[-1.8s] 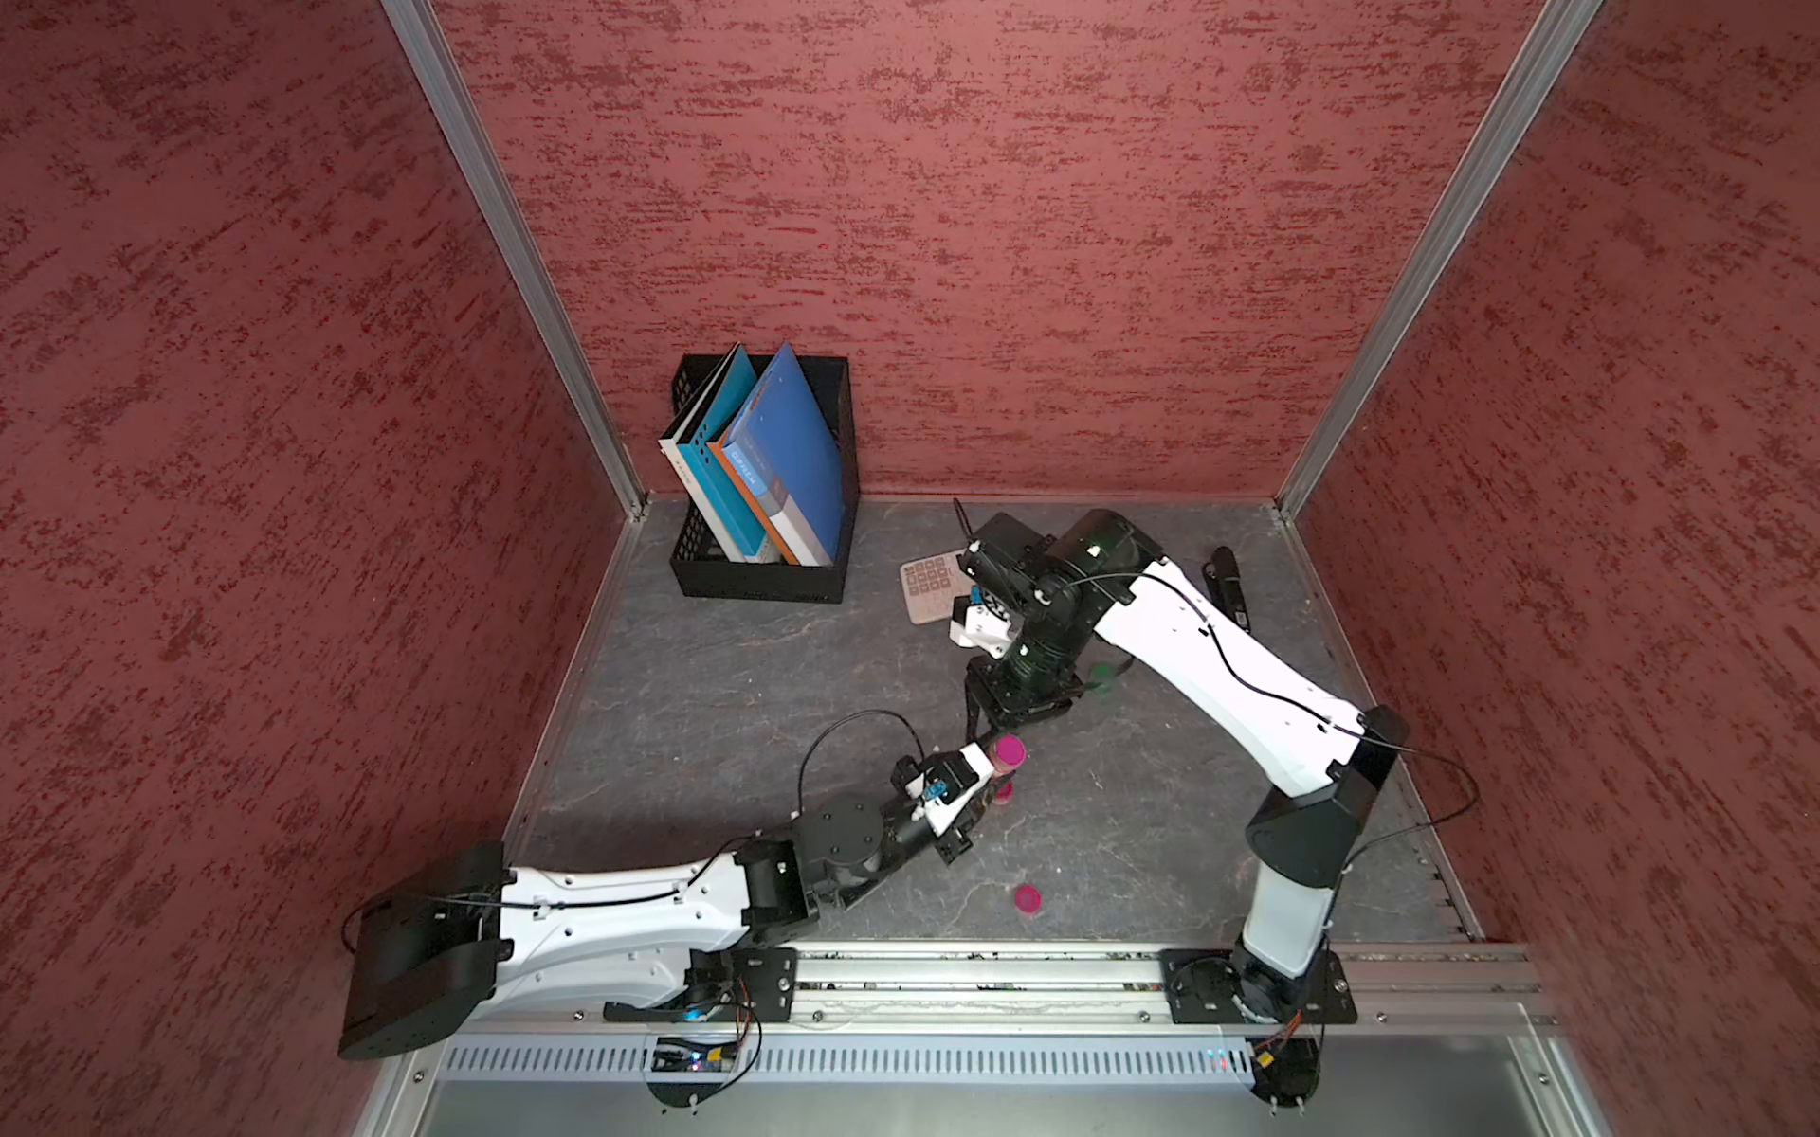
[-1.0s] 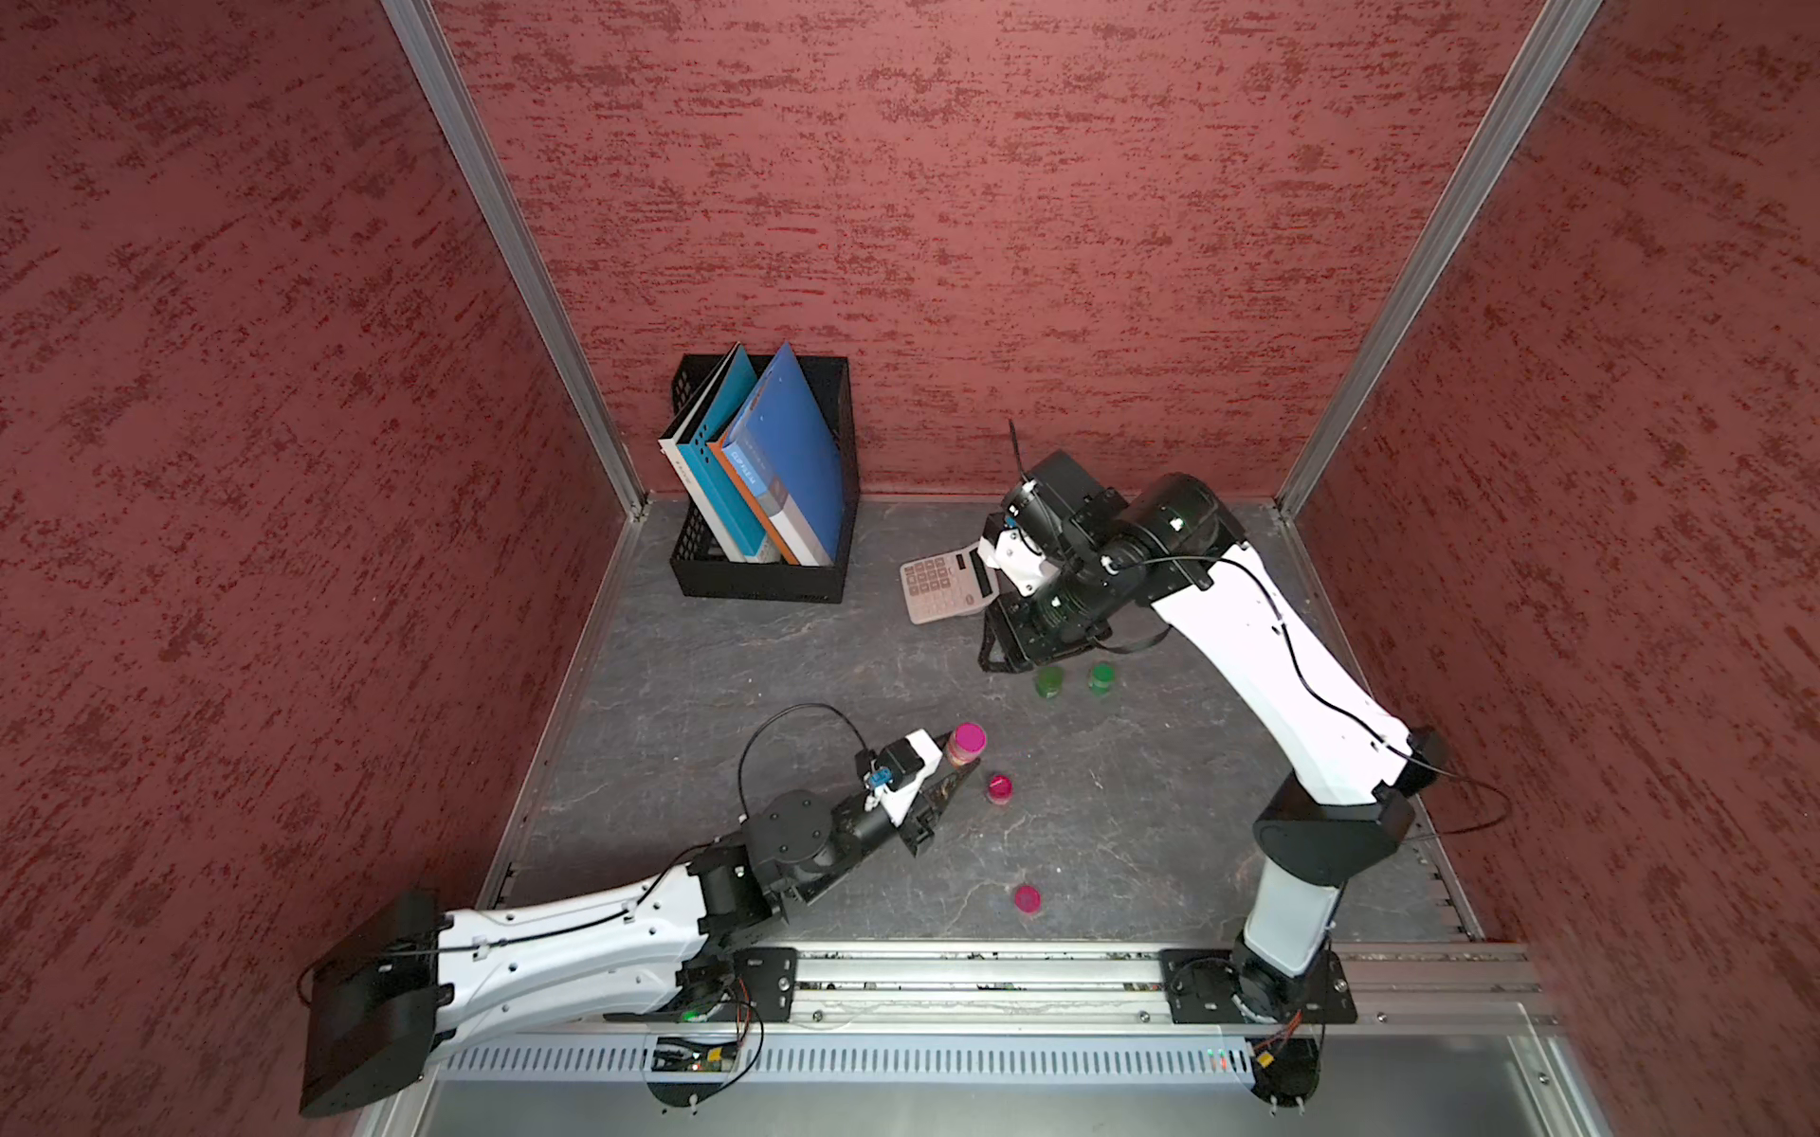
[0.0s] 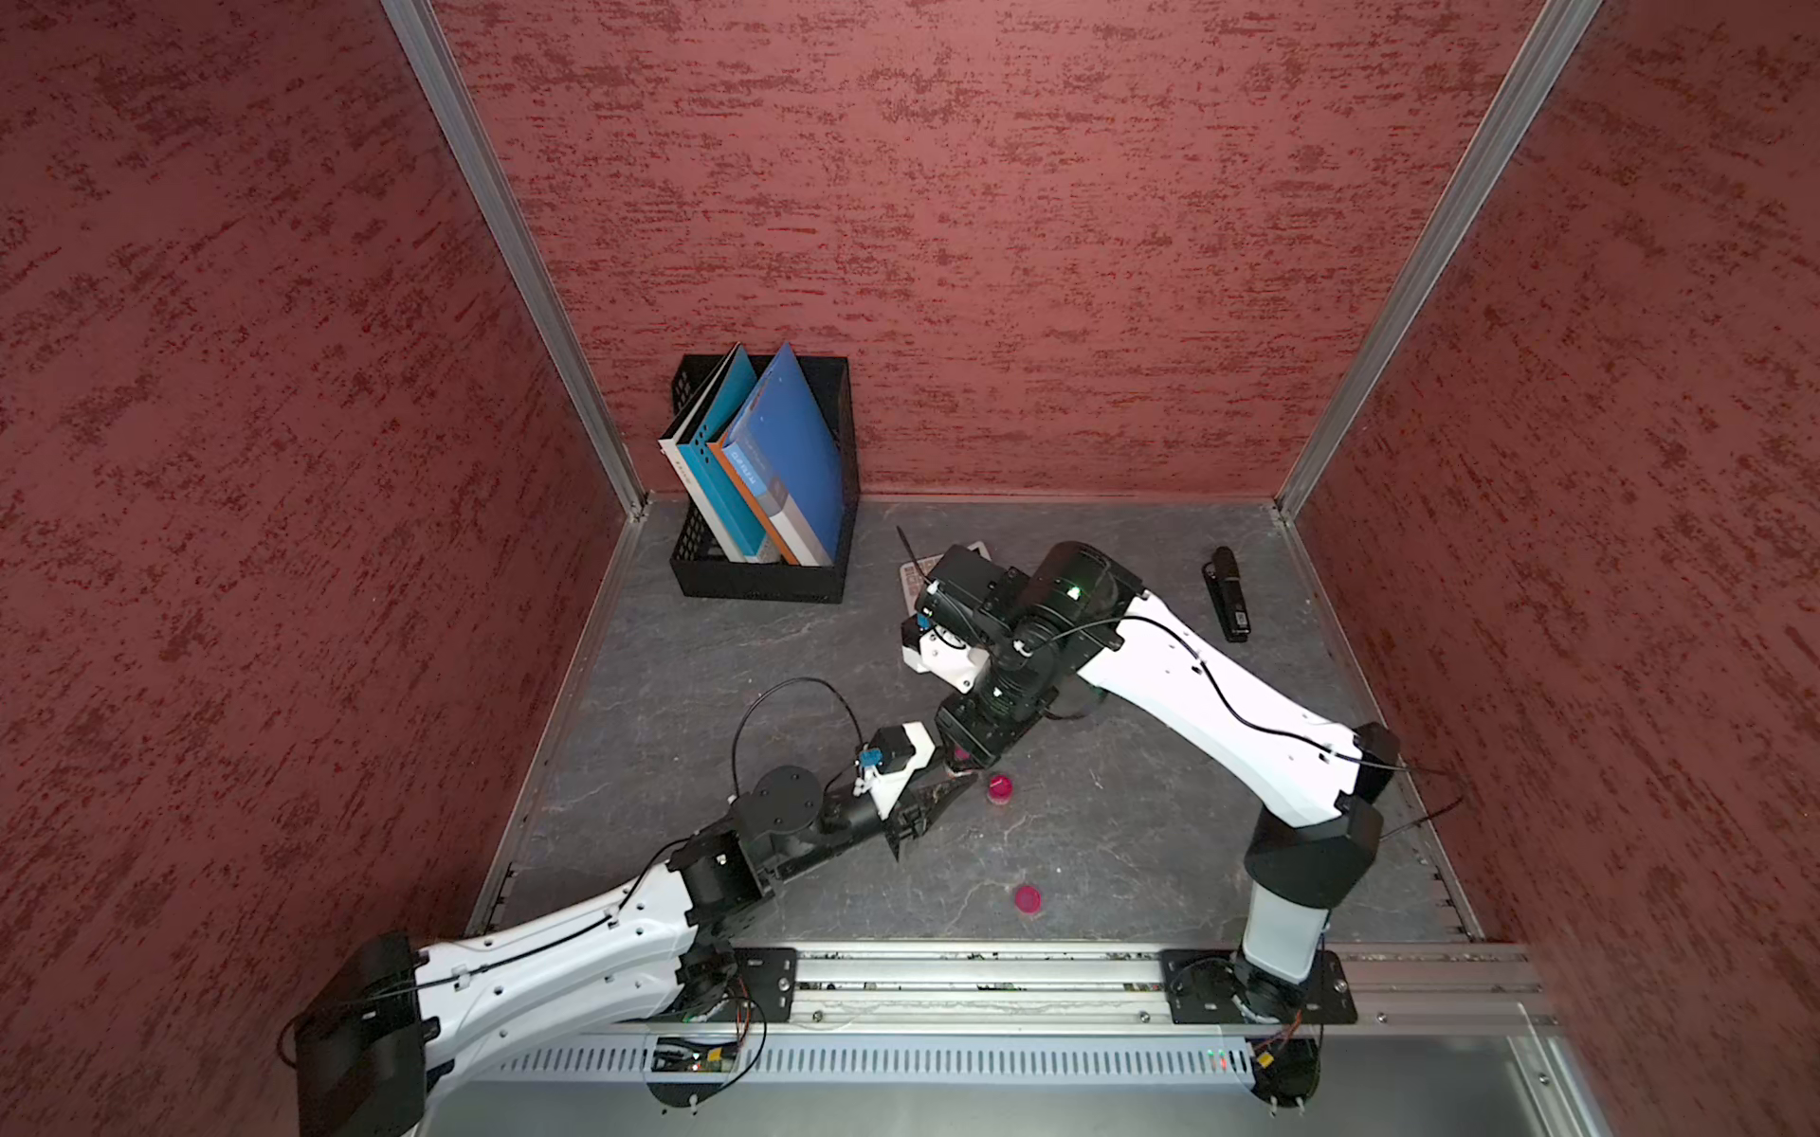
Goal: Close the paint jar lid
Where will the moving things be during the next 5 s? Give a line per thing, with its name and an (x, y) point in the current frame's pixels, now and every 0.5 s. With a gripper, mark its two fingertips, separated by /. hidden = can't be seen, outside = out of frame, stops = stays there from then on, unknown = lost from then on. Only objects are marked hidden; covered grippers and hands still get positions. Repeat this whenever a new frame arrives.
pink paint jar with lid: (964, 762) (964, 762) (964, 762) (964, 760) (964, 759) (964, 759) hidden hidden hidden (933, 668) (944, 684)
robot's left gripper: (960, 751)/(974, 775) (962, 752)/(976, 777) (962, 752)/(976, 777) (960, 753)/(974, 777) (958, 750)/(973, 775) (956, 745)/(972, 768) (951, 706)/(970, 725) (927, 671)/(950, 685) (917, 640)/(943, 651) (921, 653)/(946, 666) (934, 667)/(957, 682)
robot's right gripper: (956, 761)/(983, 735) (955, 759)/(979, 737) (958, 757)/(977, 739) (958, 758)/(976, 742) (958, 760)/(976, 745) (958, 761)/(977, 750) (950, 717)/(971, 718) (929, 674)/(946, 684) (919, 640)/(934, 653) (929, 653)/(945, 663) (942, 669)/(961, 676)

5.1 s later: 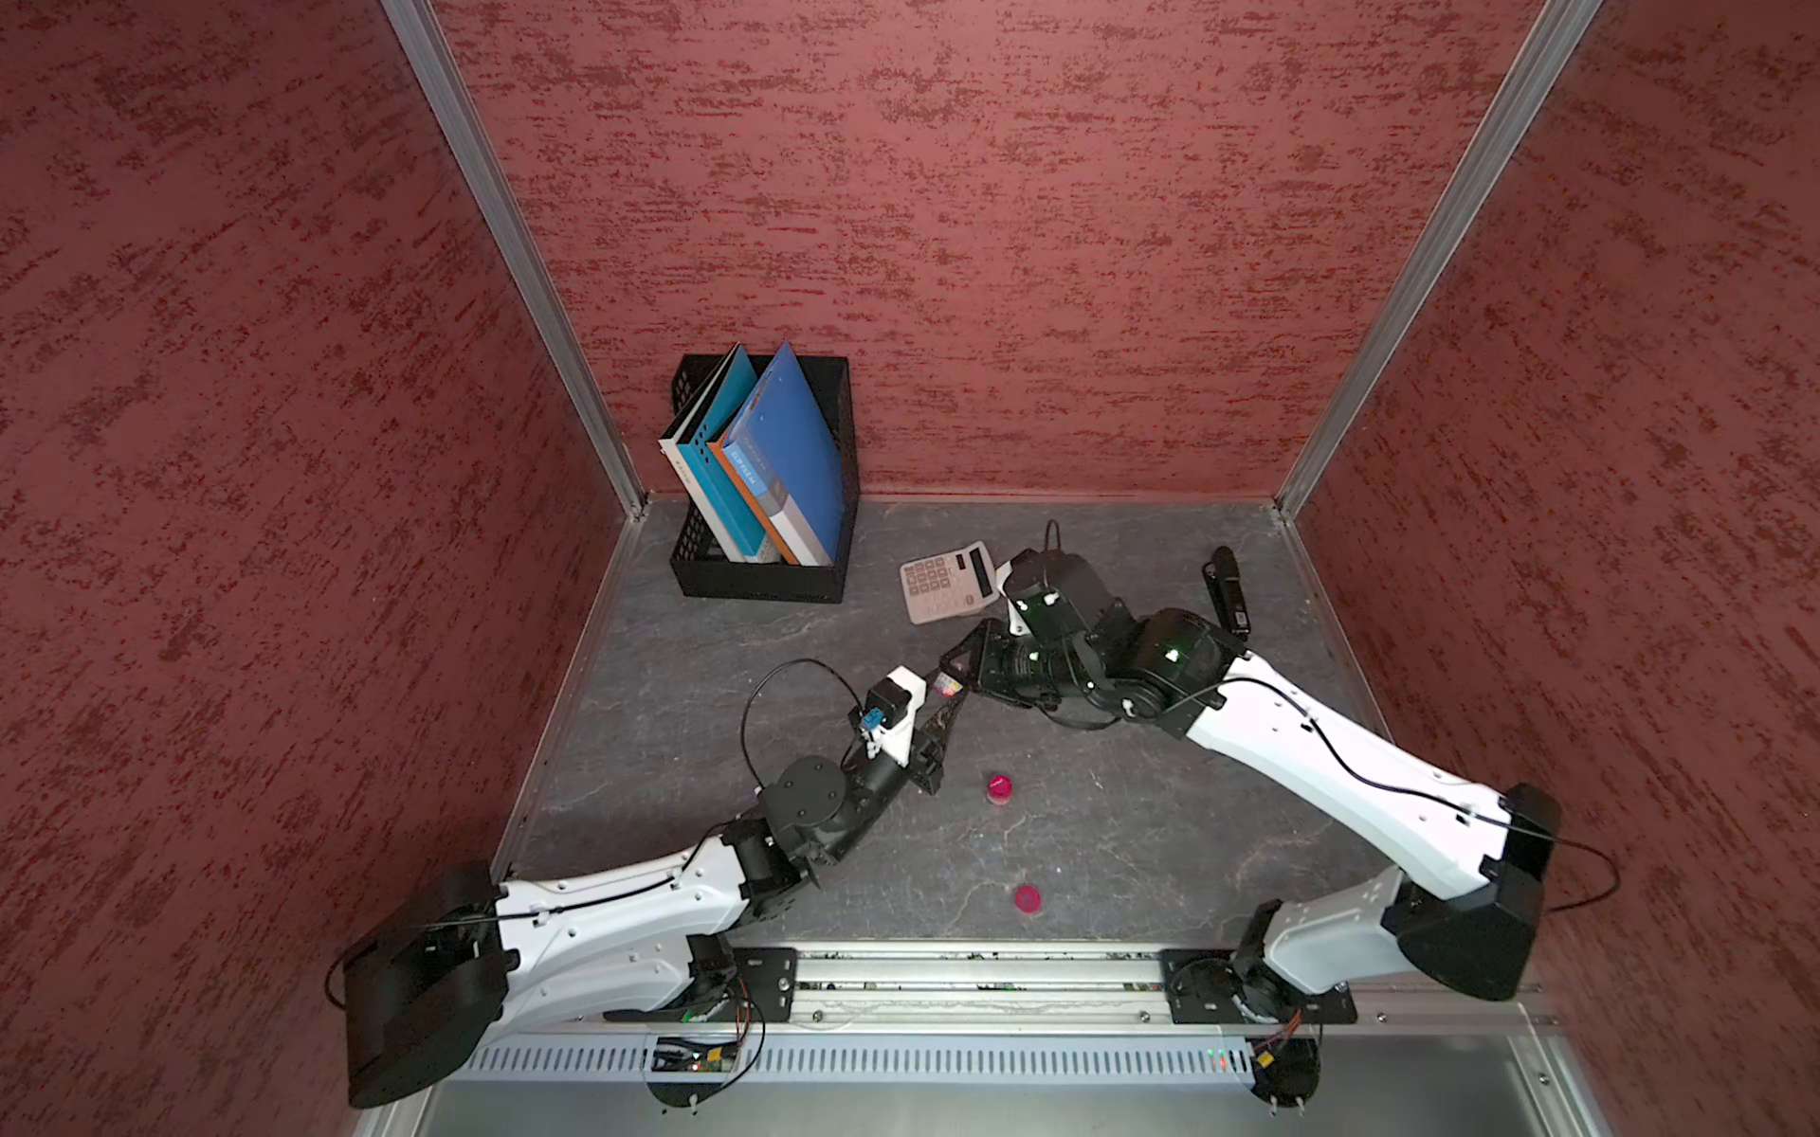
pink paint jar with lid: (947, 688) (954, 697) (976, 702) hidden hidden hidden hidden hidden hidden hidden (1115, 645)
robot's left gripper: (938, 670)/(961, 685) (946, 683)/(970, 699) (942, 679)/(969, 696) (915, 669)/(944, 685) (908, 675)/(938, 691) (900, 673)/(932, 688) (897, 672)/(929, 686) (895, 673)/(927, 687) (895, 673)/(928, 687) (889, 672)/(935, 689) (875, 686)/(931, 702)
robot's right gripper: (947, 672)/(966, 678) (954, 681)/(973, 685) (970, 682)/(990, 684) (1044, 663)/(1064, 665) (1122, 633)/(1141, 638) (1119, 624)/(1136, 627) (1115, 632)/(1132, 636) (1111, 634)/(1133, 640) (1111, 628)/(1149, 640) (1092, 599)/(1141, 609) (1001, 785)/(1054, 767)

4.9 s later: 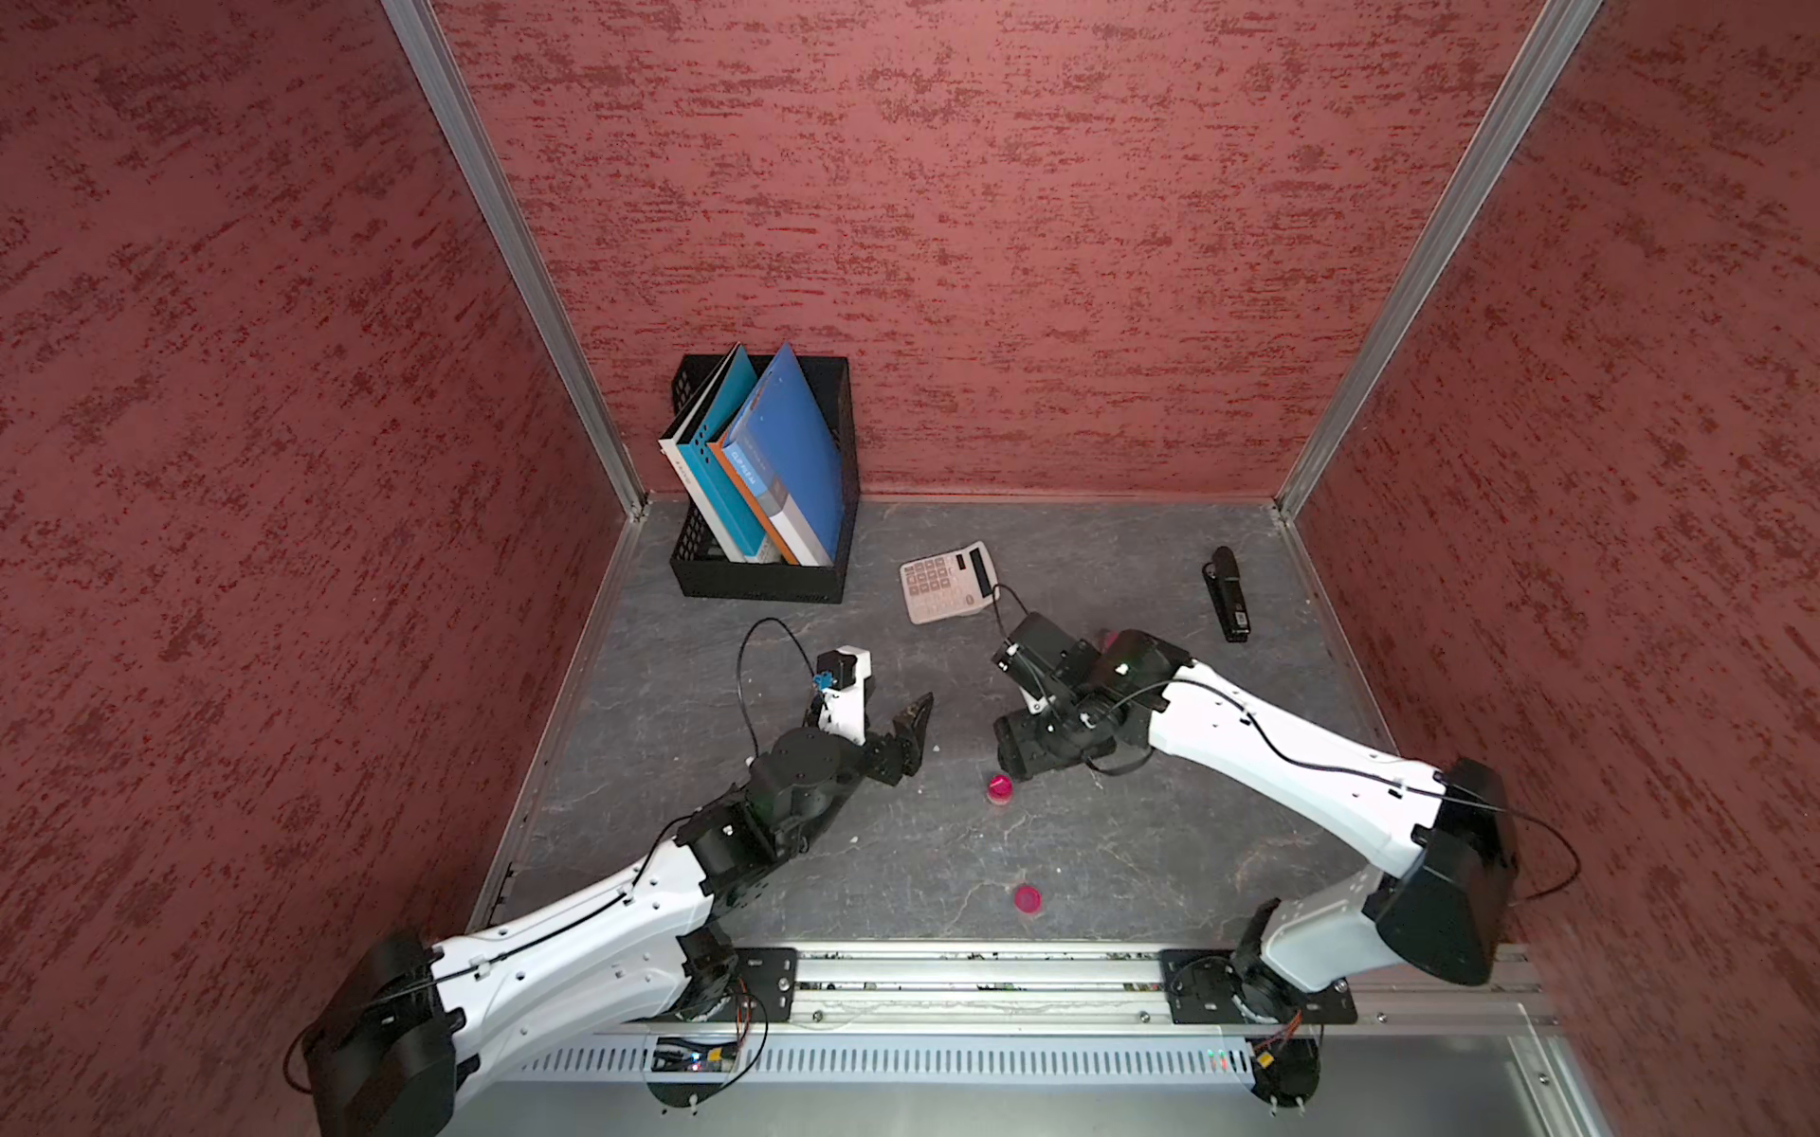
pink paint jar: (1001, 787) hidden hidden (1001, 787) (999, 783) hidden (1015, 705) (1015, 711) stops
robot's left gripper: (875, 681)/(930, 697) (857, 707)/(922, 724) (855, 713)/(920, 731) (855, 713)/(921, 731) (860, 718)/(924, 735) (883, 726)/(941, 757) (923, 719)/(963, 762) (983, 710)/(1022, 764) (994, 707)/(1020, 741) stops
robot's right gripper: (1008, 758)/(1061, 743) (987, 814)/(1039, 797) (984, 810)/(1024, 800) (985, 801)/(1016, 795) (990, 788)/(1008, 784) (997, 738)/(1014, 734) (1011, 714)/(1030, 708) (1007, 721)/(1026, 716) stops

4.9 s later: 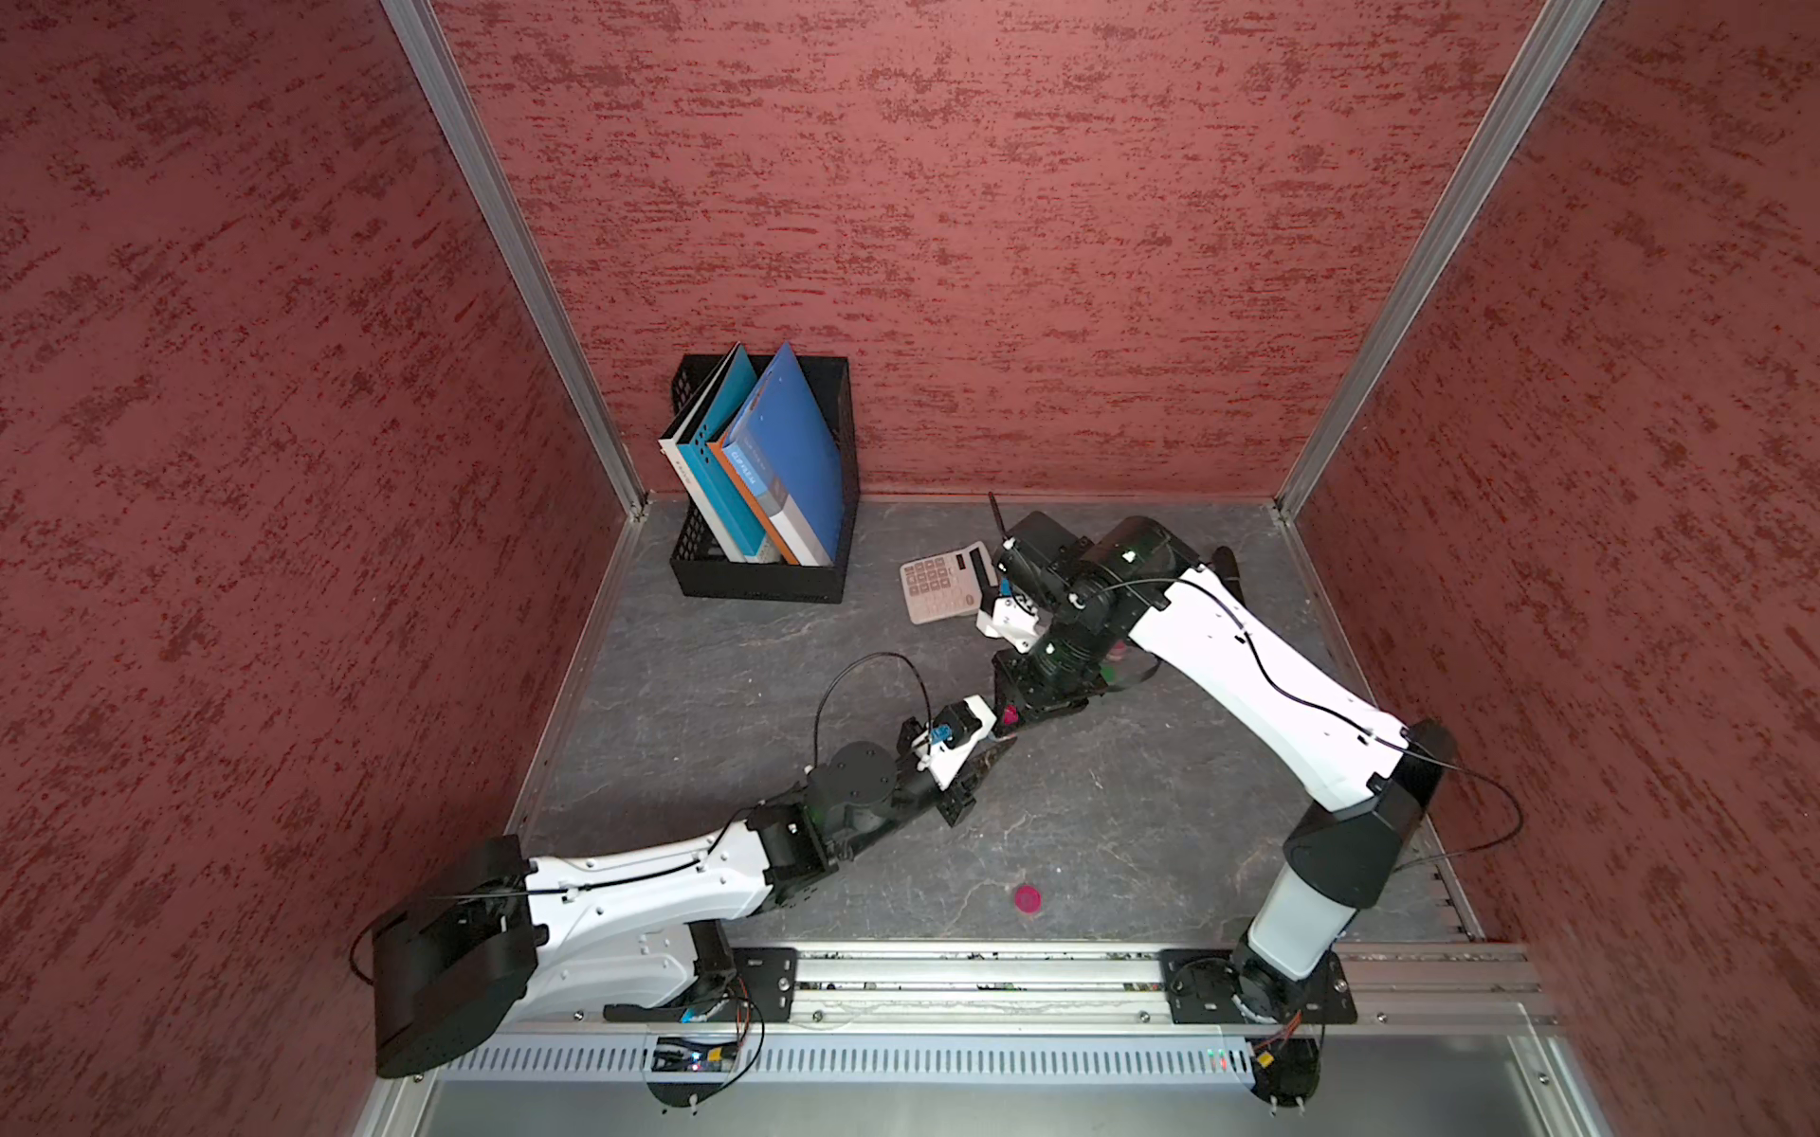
pink paint jar: (1010, 719) (1006, 725) (997, 724) (959, 716) (928, 709) (906, 703) (892, 702) (890, 704) (919, 716) (958, 748) (973, 751)
robot's left gripper: (994, 715)/(1012, 737) (994, 716)/(1011, 738) (990, 717)/(1008, 738) (949, 713)/(968, 733) (915, 706)/(936, 724) (897, 701)/(919, 718) (882, 701)/(905, 716) (879, 703)/(902, 718) (909, 714)/(930, 731) (950, 741)/(967, 762) (972, 739)/(989, 762)
robot's right gripper: (1001, 730)/(1020, 725) (995, 731)/(1024, 724) (989, 685)/(1052, 669) (1086, 756)/(1146, 737) (1049, 877)/(1091, 851) (1033, 899)/(1063, 879) (1016, 911)/(1042, 893) (1021, 909)/(1039, 898) (998, 788)/(1018, 779) (978, 729)/(998, 718) (976, 748)/(997, 737)

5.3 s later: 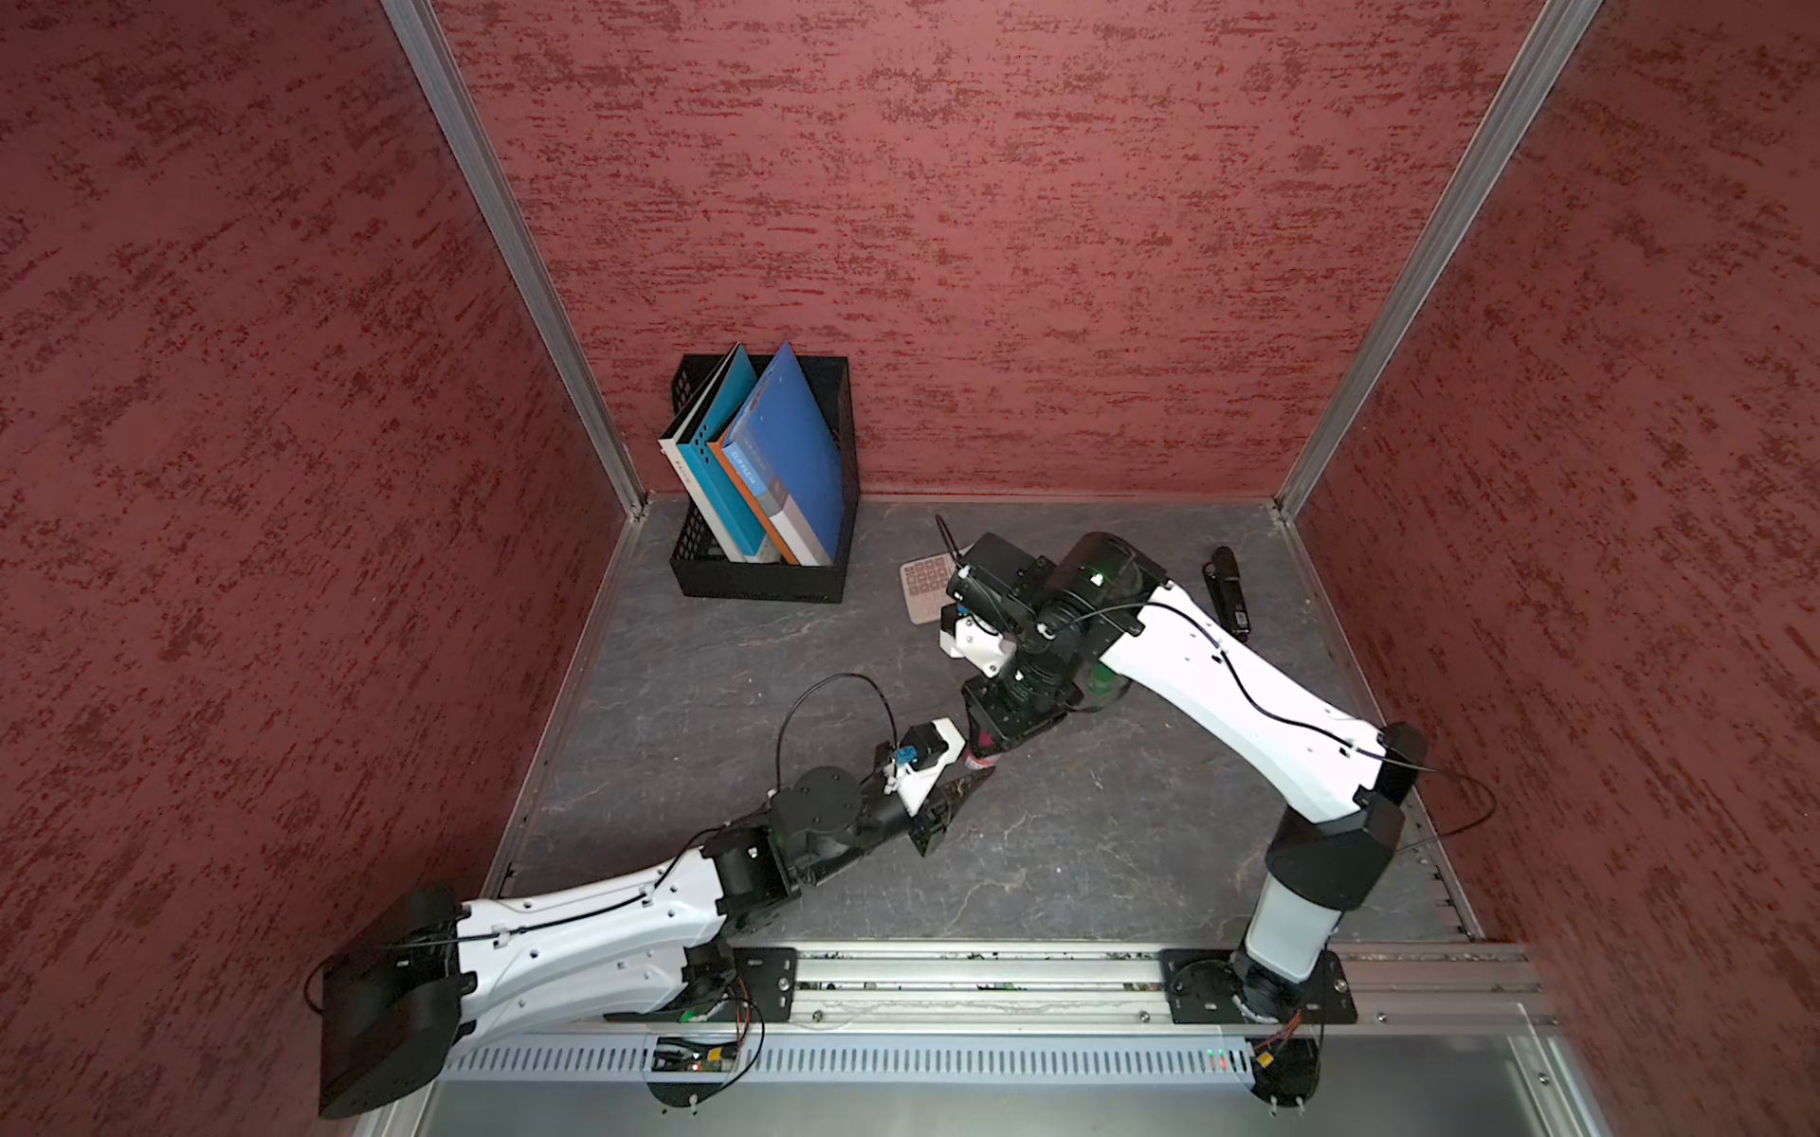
pink paint jar: (981, 753) (984, 756) (990, 760) (995, 765) (995, 765) (1013, 762) (1017, 766) (984, 763) (938, 756) (956, 776) (961, 779)
pink jar lid: (984, 742) (987, 745) (993, 751) (998, 753) (998, 753) (1016, 757) (1020, 758) (987, 755) (941, 748) (960, 771) (967, 773)
robot's left gripper: (975, 745)/(991, 768) (977, 748)/(993, 771) (978, 748)/(994, 772) (989, 757)/(1005, 782) (986, 758)/(1003, 782) (1000, 752)/(1017, 777) (1004, 754)/(1021, 779) (984, 765)/(1001, 790) (936, 757)/(950, 780) (955, 771)/(966, 795) (956, 774)/(968, 798)
robot's right gripper: (982, 747)/(1002, 736) (981, 752)/(1002, 741) (983, 763)/(1006, 753) (991, 769)/(1013, 759) (988, 769)/(1010, 758) (974, 777)/(1012, 759) (971, 729)/(1027, 709) (1002, 669)/(1053, 654) (995, 758)/(1028, 720) (972, 765)/(985, 747) (964, 788)/(980, 764)

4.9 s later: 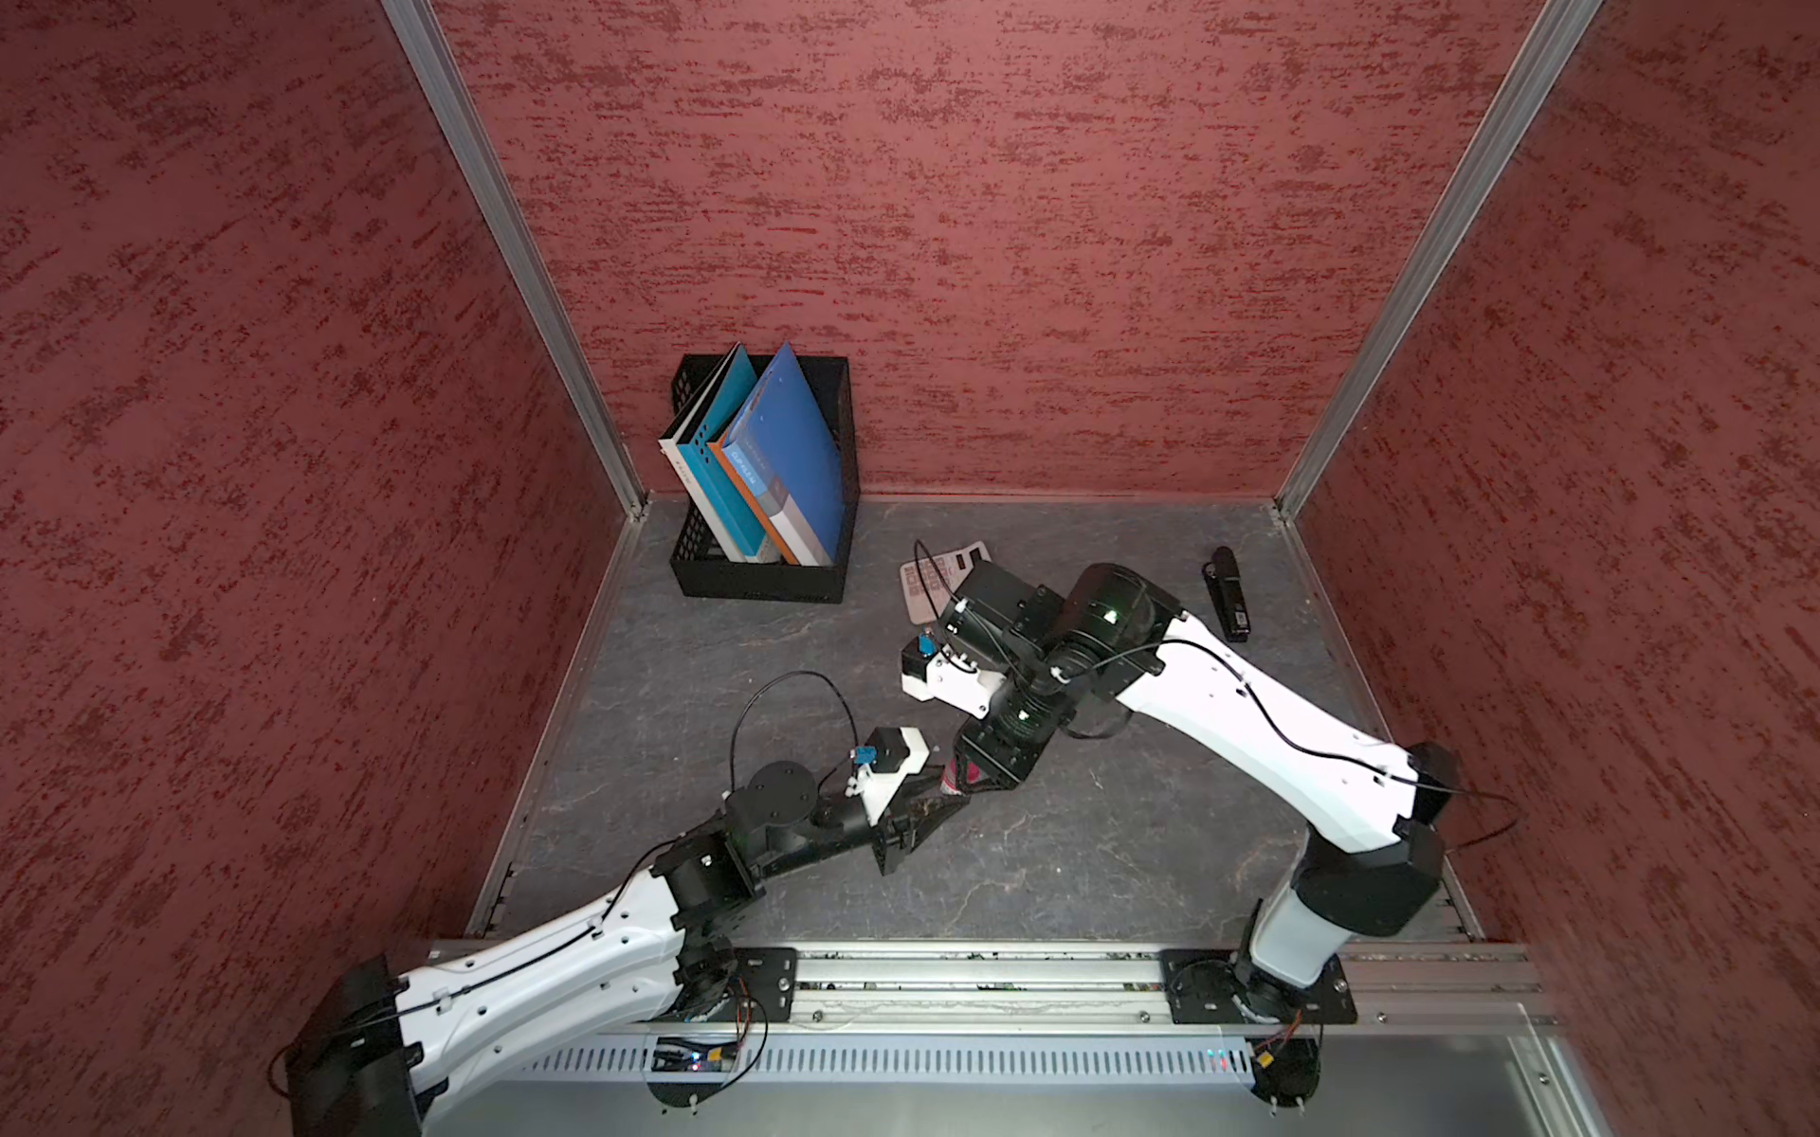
pink paint jar: (961, 779) (961, 781) (961, 782) (963, 783) (969, 783) (977, 767) (975, 756) hidden (950, 642) (933, 667) (933, 713)
pink jar lid: (967, 773) (967, 776) (967, 776) (968, 777) (970, 779) hidden hidden hidden (953, 634) (933, 659) (933, 705)
robot's left gripper: (956, 773)/(968, 798) (957, 775)/(969, 800) (957, 776)/(969, 801) (957, 775)/(969, 800) (969, 779)/(982, 805) (965, 752)/(981, 776) (963, 726)/(981, 748) (952, 668)/(976, 684) (938, 643)/(963, 656) (917, 662)/(941, 674) (935, 734)/(951, 754)
robot's right gripper: (965, 785)/(980, 763) (958, 788)/(978, 758) (957, 785)/(974, 761) (959, 782)/(973, 763) (970, 789)/(985, 773) (967, 769)/(986, 758) (961, 741)/(982, 735) (942, 706)/(965, 710) (918, 691)/(951, 700) (980, 696)/(1026, 704) (964, 705)/(1000, 685)

